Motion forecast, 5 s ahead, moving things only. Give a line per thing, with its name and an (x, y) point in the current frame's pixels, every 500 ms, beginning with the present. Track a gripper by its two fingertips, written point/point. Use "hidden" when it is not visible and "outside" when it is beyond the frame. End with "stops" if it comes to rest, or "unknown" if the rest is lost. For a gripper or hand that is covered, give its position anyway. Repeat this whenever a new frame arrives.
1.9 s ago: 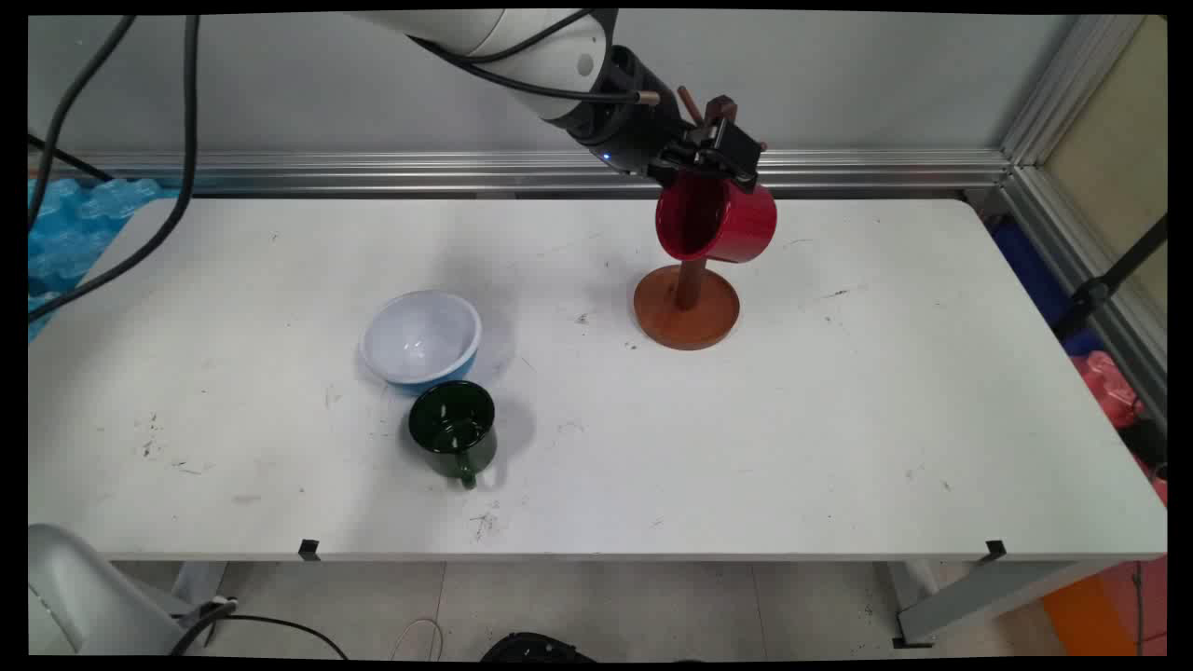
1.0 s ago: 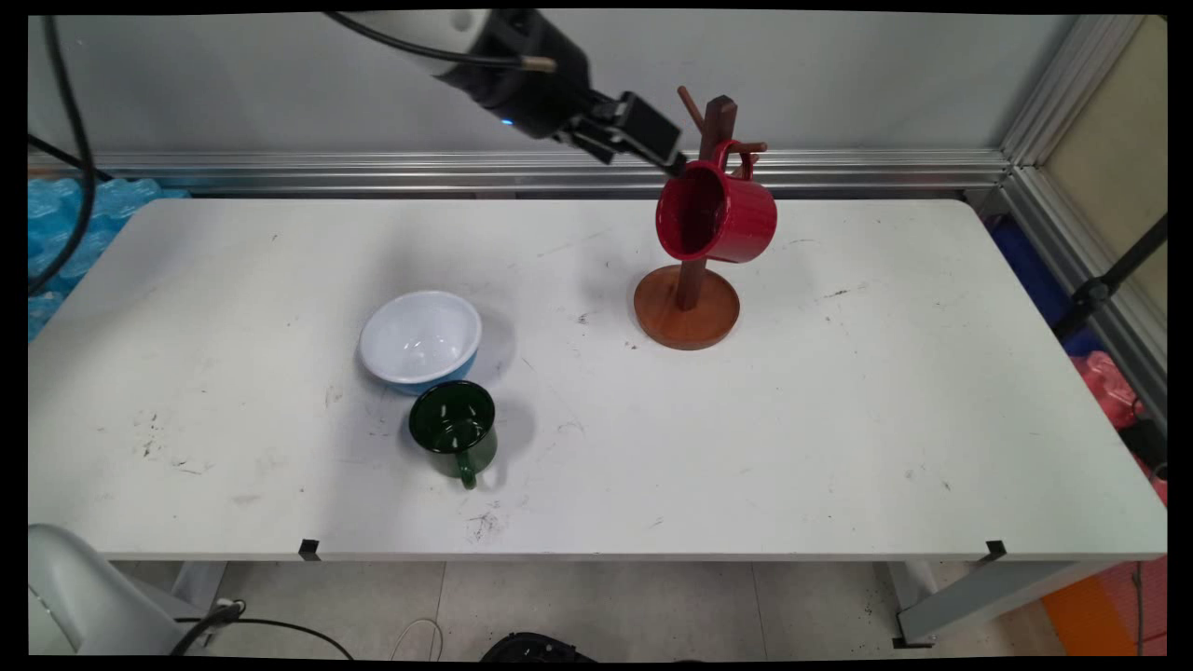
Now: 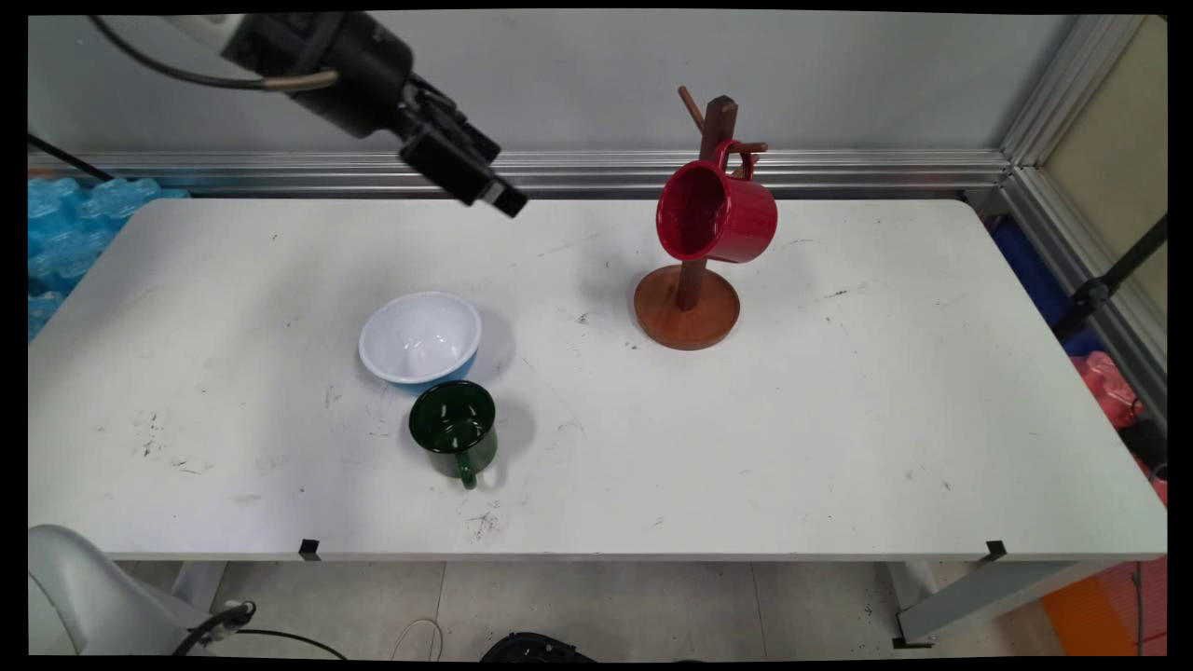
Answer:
robot gripper: (518, 209)/(507, 188) (462, 235)/(460, 168) (459, 244)/(462, 175) (546, 246)/(531, 185) (649, 246)/(634, 224) (713, 251)/(687, 223) (761, 253)/(726, 220) (767, 250)/(731, 215) (759, 241)/(733, 216) (750, 233)/(737, 220) (750, 232)/(737, 219)

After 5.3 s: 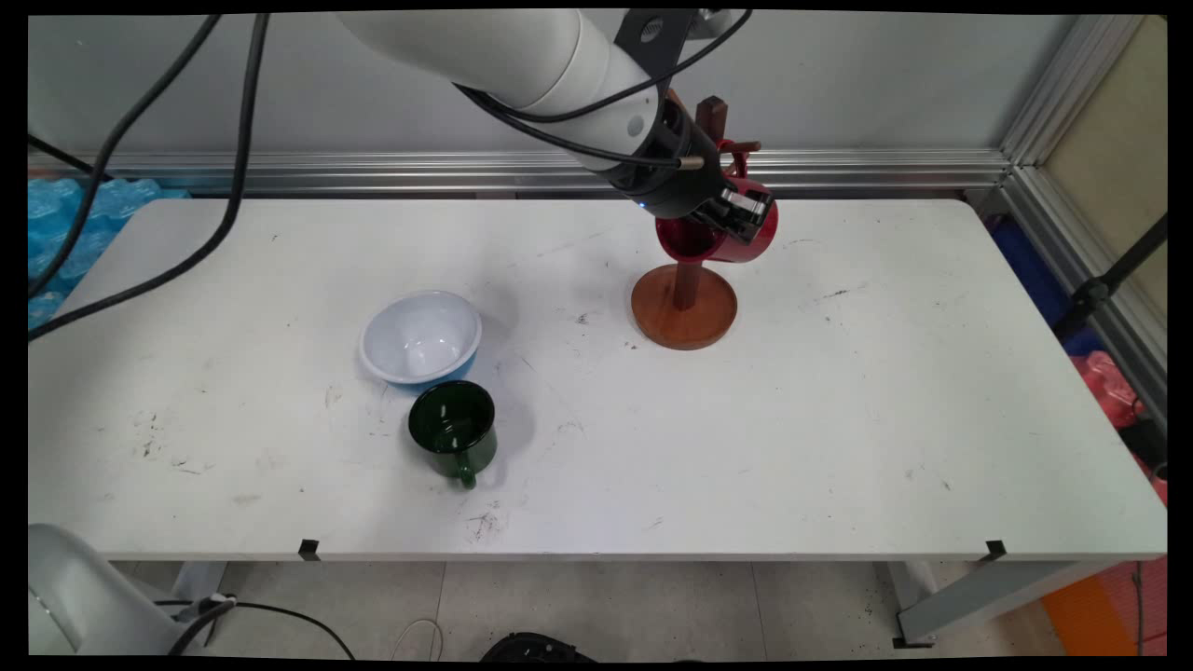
red mug: (718, 211) (734, 207) (757, 209) (766, 215) (708, 226) (624, 210) (532, 199) (478, 183) (459, 178) (460, 197) (459, 219)
robot gripper: (751, 231)/(738, 218) (770, 226)/(757, 214) (794, 226)/(781, 214) (803, 232)/(790, 221) (734, 248)/(721, 235) (636, 248)/(629, 235) (529, 239)/(526, 227) (466, 219)/(468, 209) (441, 211)/(445, 202) (437, 228)/(442, 220) (435, 247)/(440, 240)

